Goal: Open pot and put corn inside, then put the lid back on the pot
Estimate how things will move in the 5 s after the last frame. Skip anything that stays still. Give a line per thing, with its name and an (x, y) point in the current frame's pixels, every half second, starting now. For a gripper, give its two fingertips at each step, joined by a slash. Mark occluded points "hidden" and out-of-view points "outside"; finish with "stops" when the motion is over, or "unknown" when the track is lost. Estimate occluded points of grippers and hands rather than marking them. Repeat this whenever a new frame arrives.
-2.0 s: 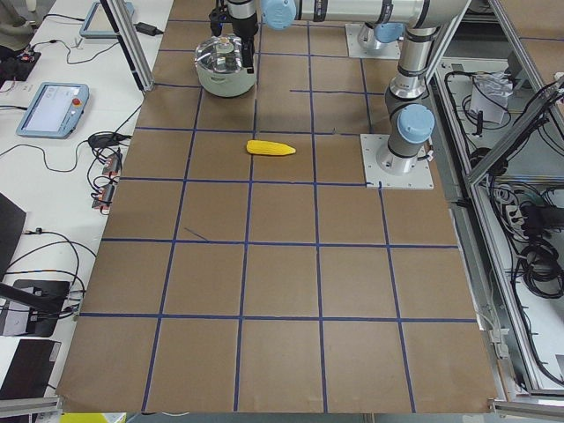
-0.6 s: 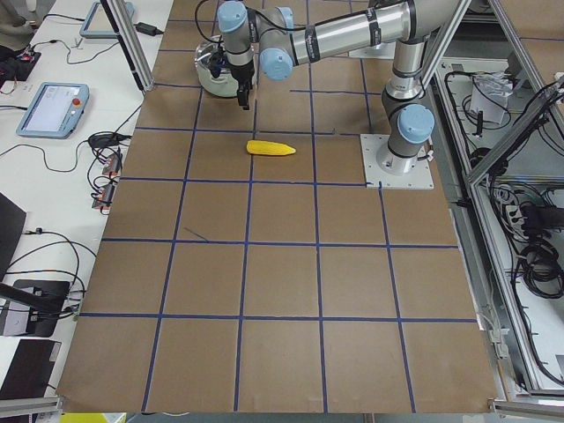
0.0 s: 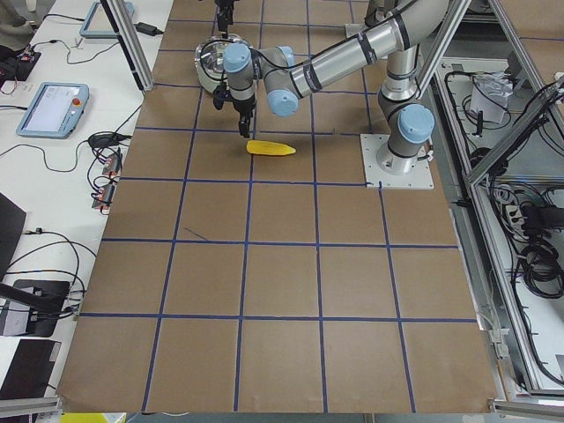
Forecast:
yellow corn cob: (270, 148) (270, 148) (270, 148) (270, 148) (269, 147) (269, 147) (264, 140) (255, 120) (245, 87) (235, 56) (232, 60)
glass pot lid: (224, 52) (224, 52) (224, 52) (223, 47) (222, 33) (220, 20) (222, 8) (226, 3) hidden hidden hidden
robot's left gripper: (247, 136)/(250, 117) (252, 145)/(255, 126) (256, 149)/(259, 131) (260, 152)/(263, 134) (262, 154)/(265, 136) (261, 153)/(264, 138) (257, 144)/(258, 140) (247, 120)/(247, 116) (239, 78)/(239, 75) (226, 57)/(226, 54) (215, 50)/(215, 47)
robot's right gripper: (228, 38)/(233, 25) (224, 49)/(230, 36) (225, 52)/(230, 40) (226, 50)/(229, 42) (222, 42)/(225, 35) (220, 20)/(222, 13) outside outside stops

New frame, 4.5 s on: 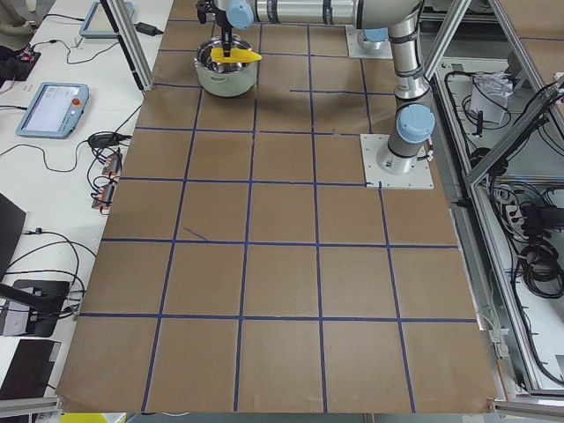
yellow corn cob: (235, 56) (232, 60) (229, 64) (226, 68) stops
robot's left gripper: (227, 57)/(227, 54) (216, 50)/(216, 47) (218, 57)/(218, 51) (218, 60)/(219, 47) (227, 71)/(230, 56) (247, 68)/(248, 52) (251, 66)/(254, 49) (252, 67)/(255, 50) stops
robot's right gripper: outside outside outside outside outside outside (224, 30)/(226, 23) (223, 40)/(226, 33) (223, 46)/(226, 40) stops

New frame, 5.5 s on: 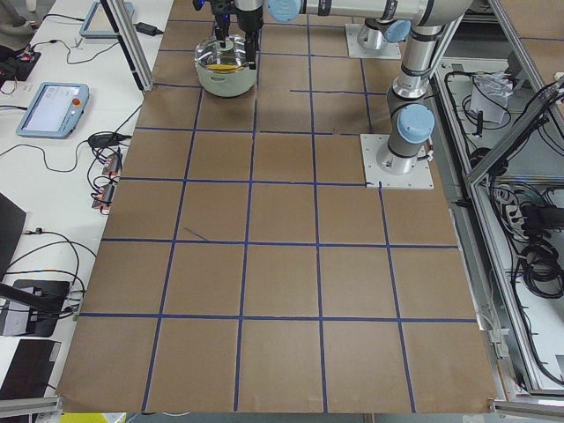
robot's right gripper: (226, 47)/(229, 40) (225, 48)/(228, 40) (219, 39)/(224, 27) (224, 14)/(227, 2) outside outside stops

